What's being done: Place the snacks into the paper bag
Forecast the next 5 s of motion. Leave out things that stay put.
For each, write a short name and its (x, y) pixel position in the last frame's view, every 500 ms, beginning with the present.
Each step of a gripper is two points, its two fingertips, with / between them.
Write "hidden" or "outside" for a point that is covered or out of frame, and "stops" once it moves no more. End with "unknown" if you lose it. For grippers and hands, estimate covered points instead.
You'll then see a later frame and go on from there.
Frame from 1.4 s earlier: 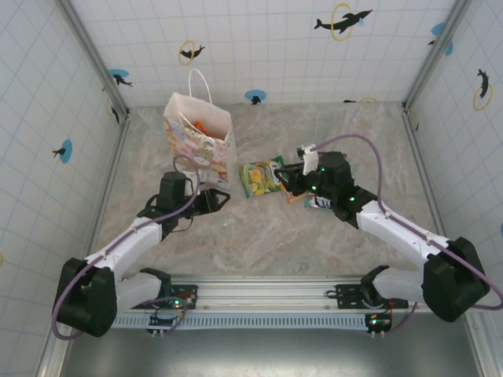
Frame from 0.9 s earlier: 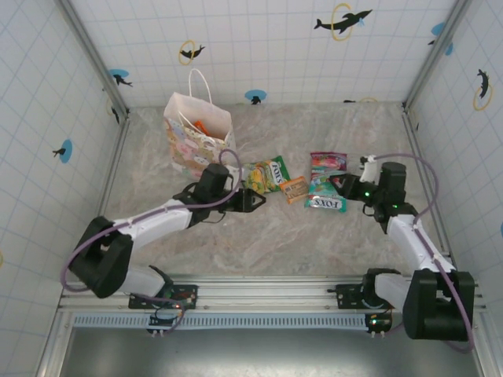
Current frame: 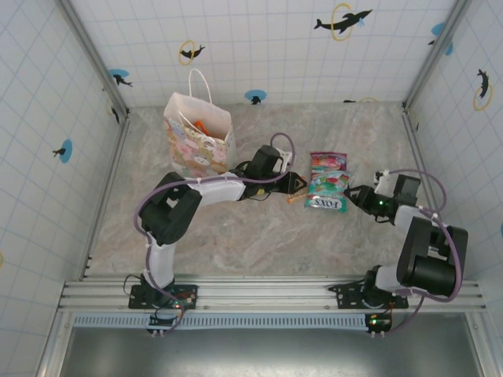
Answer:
teal Fox's candy packet: (327, 191) (324, 189) (321, 187) (320, 184) (322, 178) (317, 170) (288, 155) (260, 140) (232, 124) (212, 109) (195, 101)
robot's left gripper: (300, 185)/(306, 185) (305, 189)/(311, 190) (309, 189)/(314, 189) (310, 188)/(315, 188) (301, 184)/(307, 185) (279, 196)/(285, 198) (245, 207)/(254, 207) (209, 198)/(220, 195) (186, 195)/(197, 189) (181, 190)/(192, 183) (181, 187)/(192, 181)
robot's right gripper: (344, 191)/(351, 196) (336, 194)/(342, 199) (327, 189)/(331, 193) (325, 189)/(327, 190) (332, 184)/(333, 185) (322, 178)/(324, 178) (294, 182)/(296, 182) (264, 170)/(267, 168) (239, 132)/(242, 130) (211, 101)/(214, 99) (203, 107)/(205, 105)

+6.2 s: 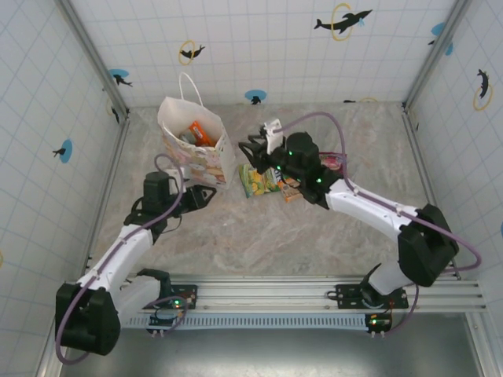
purple Fox's candy packet: (329, 174) (329, 174) (329, 174) (329, 174) (329, 174) (325, 173) (325, 171) (329, 158) (281, 127) (234, 96) (205, 96)
robot's left gripper: (206, 193)/(215, 190) (241, 203)/(251, 203) (274, 188)/(283, 189) (303, 166)/(311, 166) (310, 171)/(317, 170) (313, 170)/(319, 169) (313, 170)/(318, 169) (302, 155)/(309, 155) (265, 188)/(274, 188) (216, 194)/(226, 192) (182, 190)/(190, 185)
robot's right gripper: (240, 143)/(248, 138) (295, 170)/(306, 168) (337, 175)/(347, 179) (342, 165)/(350, 171) (338, 165)/(345, 170) (331, 166)/(336, 170) (330, 164)/(332, 165) (334, 153)/(335, 153) (304, 137)/(305, 137) (252, 104)/(253, 103) (198, 88)/(200, 87)

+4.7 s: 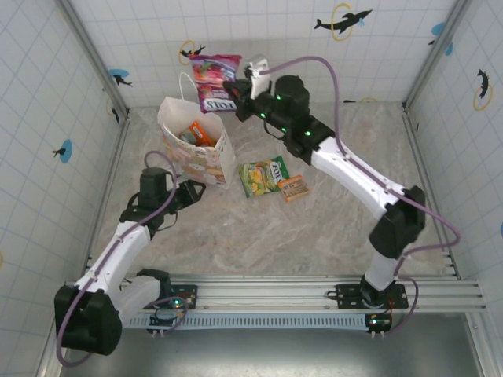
purple Fox's candy packet: (215, 83) (198, 105) (191, 119) (191, 127) (190, 136) stops
green and yellow Fox's candy packet: (263, 177) (263, 177) (263, 177) (263, 177) (263, 177) (263, 177) (263, 177) (263, 177) (264, 174) (265, 169) (278, 151)
small orange snack packet: (294, 188) (294, 188) (294, 188) (294, 188) (294, 188) (294, 188) (294, 188) (294, 188) (297, 191) (302, 195) (303, 196)
robot's left gripper: (196, 191)/(205, 186) (181, 192)/(189, 186) (181, 190)/(190, 184) (184, 188)/(192, 183) (202, 196)/(209, 192) (216, 203)/(222, 199) (215, 204)/(222, 201) (216, 205)/(222, 201) (216, 204)/(222, 200) (213, 202)/(220, 198) (207, 199)/(214, 195)
robot's right gripper: (225, 84)/(227, 83) (196, 105)/(197, 104) (196, 116)/(200, 112) (193, 118)/(200, 110) (232, 134)/(242, 126) (283, 156)/(294, 155) (281, 156)/(291, 157) (277, 162)/(284, 163) (270, 168)/(273, 169) (276, 164)/(276, 164) (279, 139)/(279, 139)

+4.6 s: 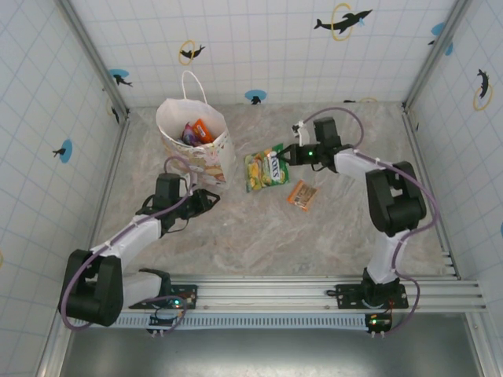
green and yellow Fox's candy packet: (266, 168) (281, 147) (259, 123) (215, 113) (199, 120) (198, 132) (199, 139) stops
robot's left gripper: (212, 202)/(219, 198) (203, 198)/(211, 193) (193, 190)/(202, 184) (191, 188)/(200, 182) (190, 184)/(199, 179) (190, 184)/(199, 179) (191, 185)/(200, 180) (191, 184)/(199, 179) (180, 168)/(191, 164) (177, 150)/(189, 147) (178, 138)/(183, 136)
robot's right gripper: (277, 156)/(277, 156) (279, 137)/(279, 137) (255, 113)/(255, 113) (214, 99)/(214, 99) (194, 109)/(194, 109) (190, 107)/(198, 96) (199, 115)/(212, 106) (203, 118)/(219, 113) (208, 131)/(223, 129) (203, 122)/(217, 123) (199, 127)/(213, 130)

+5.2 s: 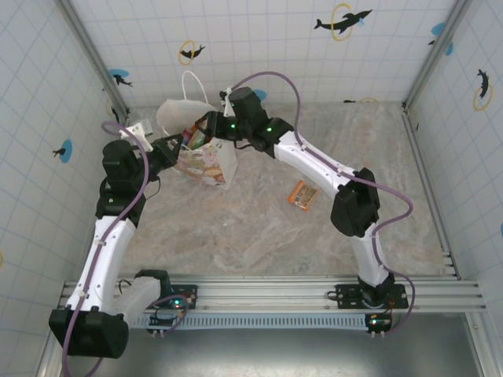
patterned paper bag: (198, 142) (198, 142) (199, 142) (199, 142) (199, 143) (200, 143) (200, 143) (201, 143) (206, 145) stops
green and yellow Fox's candy packet: (199, 137) (198, 136) (193, 119) (192, 121) (190, 124) (189, 126) (190, 124) (191, 122) (200, 126) (204, 131) (205, 132)
robot's left gripper: (181, 136)/(181, 136) (186, 138)/(186, 138) (188, 139)/(188, 139) (189, 139)/(189, 139) (189, 138)/(189, 138) (189, 141)/(189, 141) (196, 145)/(196, 145) (203, 149)/(203, 149) stops
robot's right gripper: (197, 124)/(211, 127) (199, 124)/(204, 125) (189, 117)/(189, 117) (179, 114)/(179, 114) (190, 116)/(197, 117) (192, 102)/(204, 101) (190, 119)/(202, 119) (191, 122)/(195, 123) (208, 127)/(208, 127) (215, 135)/(222, 135) (209, 117)/(221, 116)

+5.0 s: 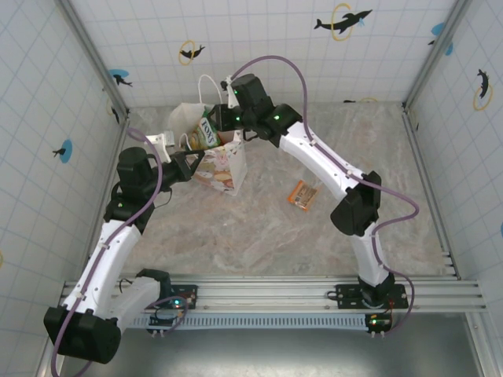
robot's left gripper: (203, 152)/(203, 152) (203, 152)/(203, 152) (203, 152)/(203, 152) (203, 153)/(203, 153) (203, 153)/(203, 153) (196, 155)/(204, 153) (196, 160)/(205, 157) stops
robot's right gripper: (209, 117)/(221, 116) (203, 122)/(213, 122) (218, 125)/(218, 125) (226, 133)/(227, 133) (210, 119)/(220, 119) (234, 125)/(246, 124) (291, 186)/(304, 188) (309, 194)/(319, 198) (308, 194)/(316, 198) (308, 195)/(314, 197) (310, 192)/(311, 192)

